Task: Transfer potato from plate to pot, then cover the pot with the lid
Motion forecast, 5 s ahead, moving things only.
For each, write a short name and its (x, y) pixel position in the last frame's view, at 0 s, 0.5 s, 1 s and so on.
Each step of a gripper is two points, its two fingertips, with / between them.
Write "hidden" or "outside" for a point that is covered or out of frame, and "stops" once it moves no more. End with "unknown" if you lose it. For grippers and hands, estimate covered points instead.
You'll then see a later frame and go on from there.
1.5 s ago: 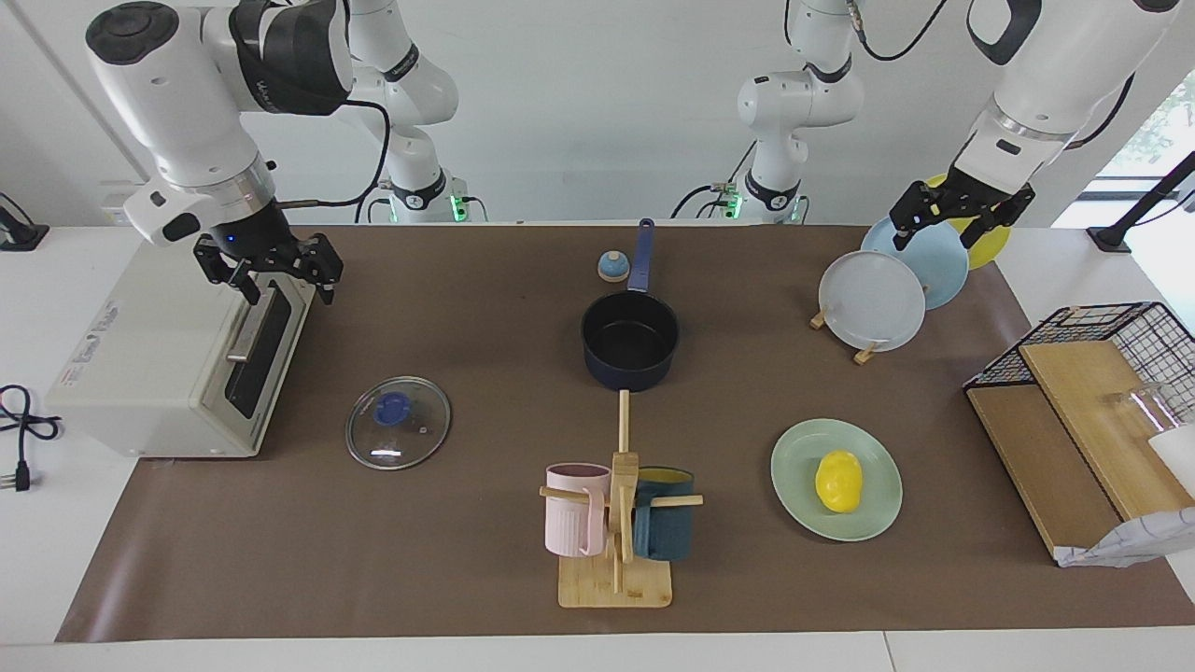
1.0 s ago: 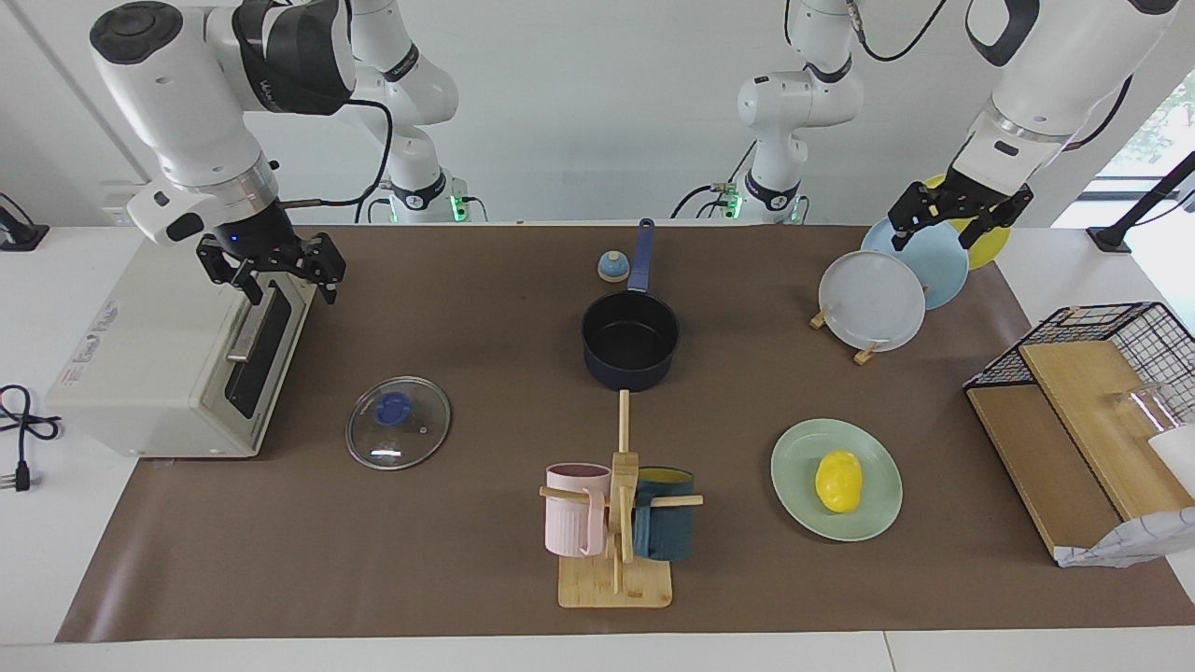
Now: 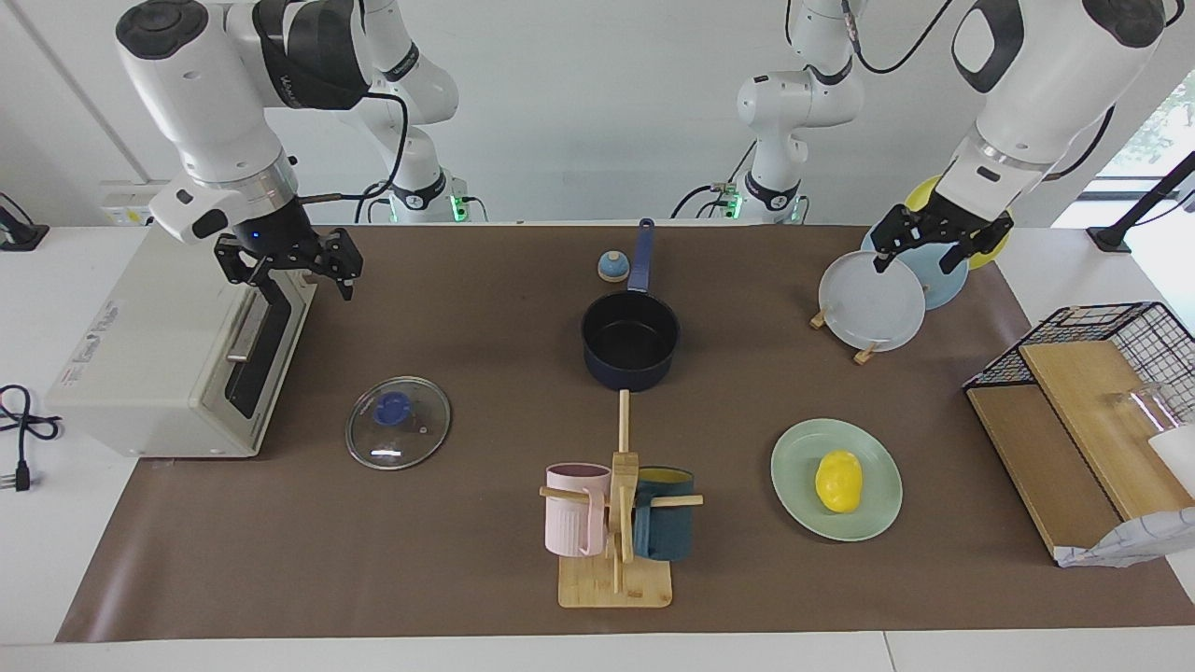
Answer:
yellow potato: (838, 482) (838, 482) (838, 482) (838, 482) (839, 482) (842, 485) (854, 461) (803, 348) (691, 312) (643, 324) (636, 331)
glass lid with blue knob: (398, 422) (398, 422) (398, 422) (398, 422) (398, 422) (398, 422) (395, 420) (399, 414) (448, 390) (496, 367) (502, 366)
robot's left gripper: (883, 269)/(944, 269) (854, 395)/(913, 397) (830, 447)/(889, 455) (826, 475)/(885, 483) (819, 478)/(877, 486) (829, 482)/(865, 487) (835, 470)/(871, 474) (789, 342)/(826, 343) (675, 307)/(709, 309) (626, 323)/(656, 326) (621, 334)/(650, 337)
robot's right gripper: (277, 300)/(346, 296) (319, 342)/(384, 332) (358, 411)/(415, 396) (364, 423)/(417, 407) (367, 422)/(419, 406) (368, 422)/(418, 406) (377, 421)/(413, 410) (387, 416)/(411, 408) (436, 390)/(461, 383) (488, 365)/(513, 359) (489, 365)/(515, 359)

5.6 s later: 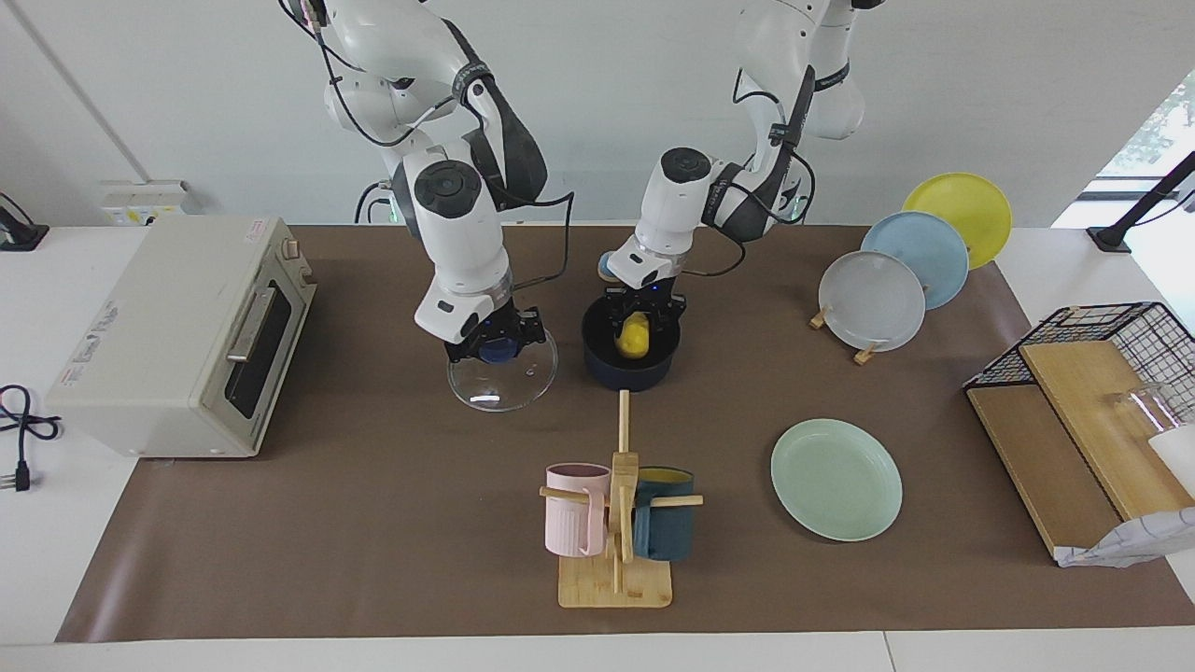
glass lid with blue knob: (502, 366) (504, 365) (529, 356) (615, 315) (628, 320) stops
robot's left gripper: (618, 336)/(646, 339) (611, 328)/(658, 334) (721, 306)/(779, 308) (886, 274)/(949, 277) (897, 240)/(962, 241) (897, 232)/(962, 234) (890, 231)/(954, 234) stops
robot's right gripper: (489, 365)/(515, 359) (489, 365)/(515, 359) (509, 357)/(535, 352) (606, 312)/(630, 309) (617, 316)/(641, 315) (618, 324)/(642, 322) (621, 329)/(644, 328) (621, 330)/(644, 328) (615, 330)/(653, 327) (595, 326)/(649, 325) (444, 304)/(510, 301)

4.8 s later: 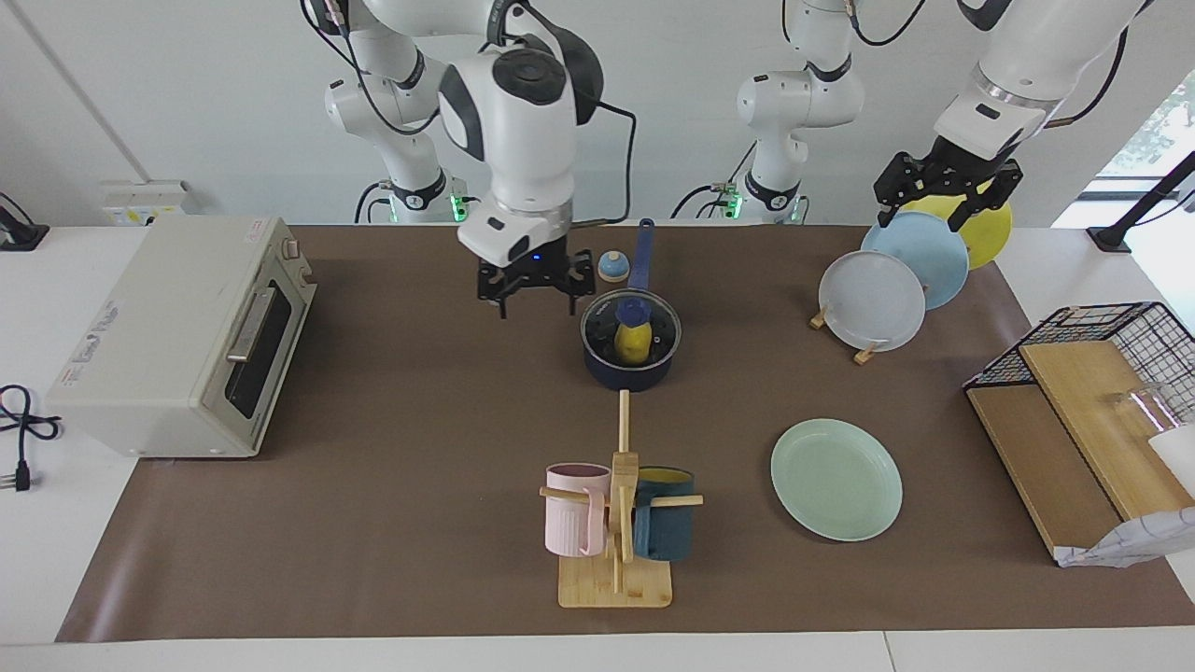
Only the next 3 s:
robot's right gripper: (508, 315)/(570, 313) (326, 282)/(397, 280) (324, 269)/(393, 266) (273, 270)/(341, 265) (251, 281)/(319, 278) stops

